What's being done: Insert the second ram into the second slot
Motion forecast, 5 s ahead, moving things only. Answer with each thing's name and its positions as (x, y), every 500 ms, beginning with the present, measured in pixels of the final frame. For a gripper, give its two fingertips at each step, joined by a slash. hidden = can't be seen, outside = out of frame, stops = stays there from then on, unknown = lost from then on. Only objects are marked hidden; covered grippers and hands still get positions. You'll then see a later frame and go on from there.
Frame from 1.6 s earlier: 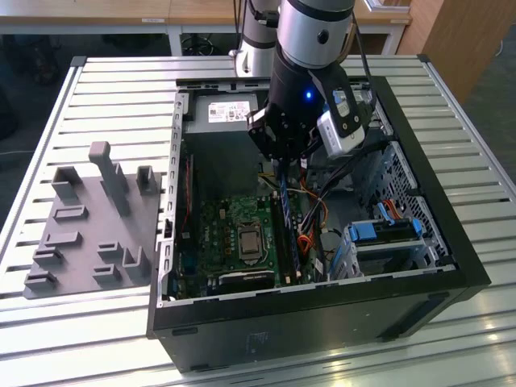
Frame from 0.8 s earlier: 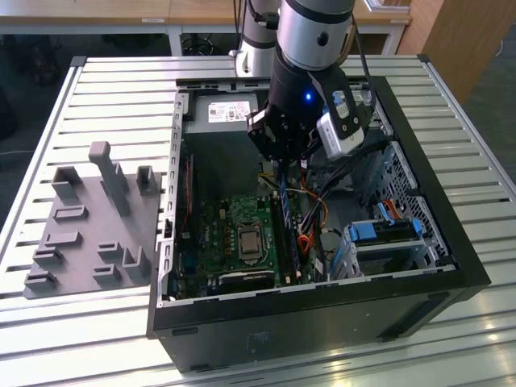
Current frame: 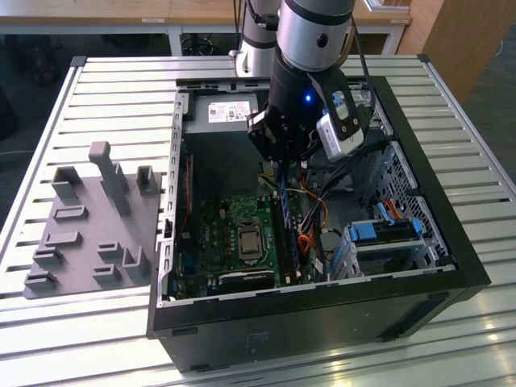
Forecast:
black robot gripper: (279, 182)/(286, 181) (279, 183)/(286, 182) (278, 183)/(286, 182) (278, 184)/(285, 183) (278, 184)/(285, 184) (278, 185)/(285, 185) (278, 186)/(285, 185) (278, 188)/(286, 187) (279, 190)/(286, 189) stops

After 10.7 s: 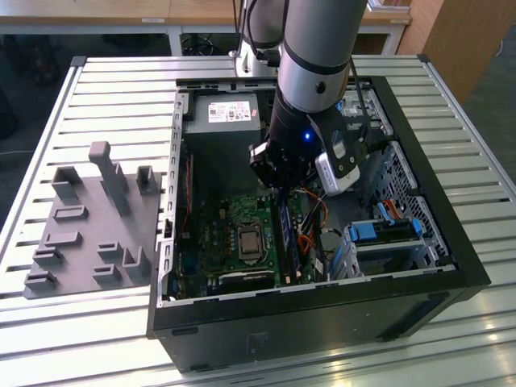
blue RAM stick: (284, 214) (284, 215) (284, 216) (284, 218) (285, 222) (286, 225) (286, 229) (286, 230) stops
black robot gripper: (280, 202)/(286, 202) (280, 203)/(286, 202) (280, 204)/(286, 203) (280, 207)/(286, 206) (280, 210)/(287, 209) (281, 214)/(287, 213) (281, 217)/(288, 217) (281, 219)/(288, 218) stops

